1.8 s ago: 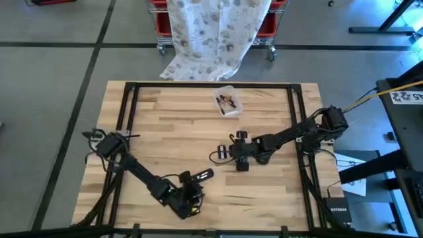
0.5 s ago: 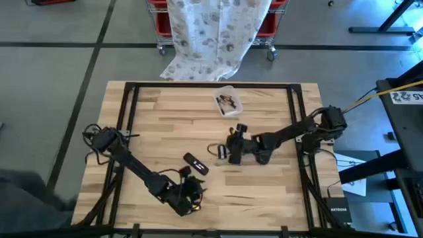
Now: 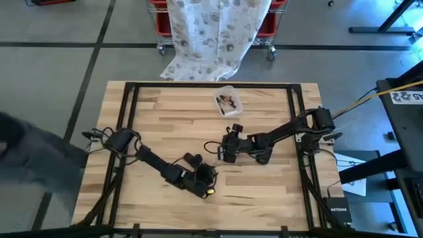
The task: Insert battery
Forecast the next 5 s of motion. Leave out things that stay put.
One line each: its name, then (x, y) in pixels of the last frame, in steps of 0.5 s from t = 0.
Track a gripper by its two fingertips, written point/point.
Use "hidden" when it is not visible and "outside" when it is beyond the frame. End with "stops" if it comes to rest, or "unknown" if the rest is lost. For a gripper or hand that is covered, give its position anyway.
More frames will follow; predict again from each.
small black and silver battery pack: (221, 153) (221, 163) (221, 170) (221, 170) (221, 170) (225, 166) stops
left gripper: (197, 163)/(204, 167) (204, 161)/(211, 165) (211, 163)/(214, 171) (185, 165)/(192, 171) (196, 166)/(203, 171) (196, 164)/(202, 171) (194, 165)/(199, 172) (186, 171)/(192, 176) (183, 177)/(190, 180) (195, 170)/(200, 176) (206, 165)/(210, 172)
right gripper: (223, 149)/(223, 157) (223, 159)/(222, 167) (233, 164)/(229, 173) (229, 175)/(229, 185) (226, 177)/(226, 188) (230, 170)/(229, 180) (231, 167)/(230, 177) (226, 171)/(225, 181) (222, 174)/(222, 184) (228, 173)/(228, 183) (232, 171)/(232, 181)

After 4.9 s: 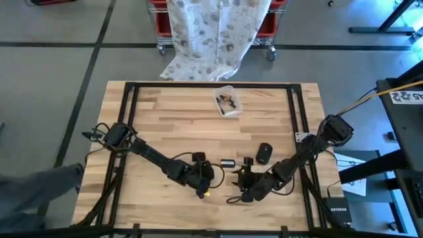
small black and silver battery pack: (227, 163) (227, 163) (227, 163) (227, 164) (224, 164) (219, 165) (217, 163) (215, 159) stops
left gripper: (204, 165)/(209, 173) (214, 163)/(216, 170) (224, 161)/(224, 168) (225, 161)/(225, 168) (221, 162)/(222, 169) (217, 162)/(219, 168) (214, 160)/(216, 166) (211, 158)/(215, 163) (207, 159)/(211, 165) (201, 164)/(206, 170) (193, 168)/(197, 172)
right gripper: (232, 172)/(232, 182) (234, 168)/(234, 178) (237, 163)/(235, 173) (234, 161)/(233, 172) (229, 161)/(228, 171) (223, 161)/(223, 169) (220, 159)/(221, 166) (218, 155)/(219, 162) stops

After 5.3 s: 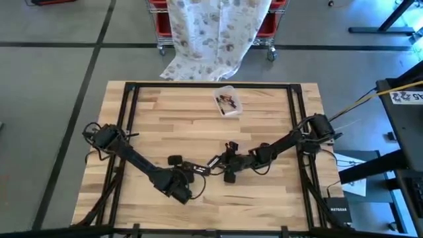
small black and silver battery pack: (214, 162) (217, 169) (225, 184) (224, 185) (224, 184) (223, 184) (223, 184) (223, 183) (219, 180) (214, 175) (209, 172)
left gripper: (188, 165)/(189, 171) (186, 167)/(188, 173) (198, 170)/(203, 175) (202, 170)/(207, 175) (199, 169)/(204, 175) (197, 168)/(200, 175) (199, 168)/(202, 175) (199, 168)/(201, 175) (198, 166)/(199, 174) (196, 165)/(196, 172) (193, 164)/(193, 171)
right gripper: (215, 157)/(219, 163) (219, 165)/(222, 171) (229, 180)/(229, 190) (228, 182)/(227, 191) (227, 180)/(226, 189) (226, 180)/(225, 188) (225, 180)/(225, 187) (224, 180)/(224, 187) (221, 177)/(220, 184) (217, 172)/(215, 179) (212, 170)/(211, 176)

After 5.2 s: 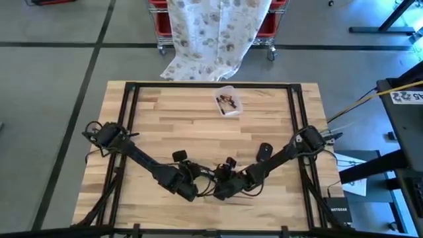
left gripper: (192, 164)/(191, 171) (184, 165)/(186, 172) (172, 169)/(176, 174) stops

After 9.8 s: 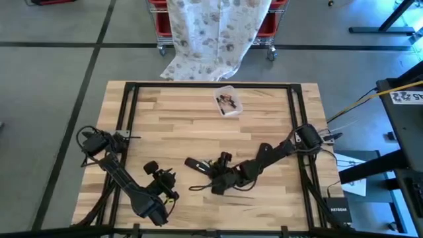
small black and silver battery pack: (206, 167) (206, 166) (208, 169) (212, 174) (213, 177) (214, 180) (209, 179) (205, 175) (207, 178) (210, 181) (211, 182)
left gripper: (172, 169)/(175, 173) (172, 169)/(175, 173) (172, 169)/(176, 173) (172, 169)/(176, 173) (172, 169)/(175, 173) (172, 169)/(175, 173) (175, 171)/(178, 176) (189, 181)/(191, 186) (199, 179)/(201, 185) (203, 178)/(206, 183) (206, 178)/(209, 183)
right gripper: (208, 164)/(206, 171) (208, 163)/(206, 170) (210, 165)/(208, 172) (214, 169)/(212, 176) (217, 172)/(215, 177) (219, 173)/(216, 178) (216, 173)/(214, 177) (212, 169)/(210, 174) (215, 172)/(213, 176) (217, 174)/(214, 179) (217, 175)/(215, 179)

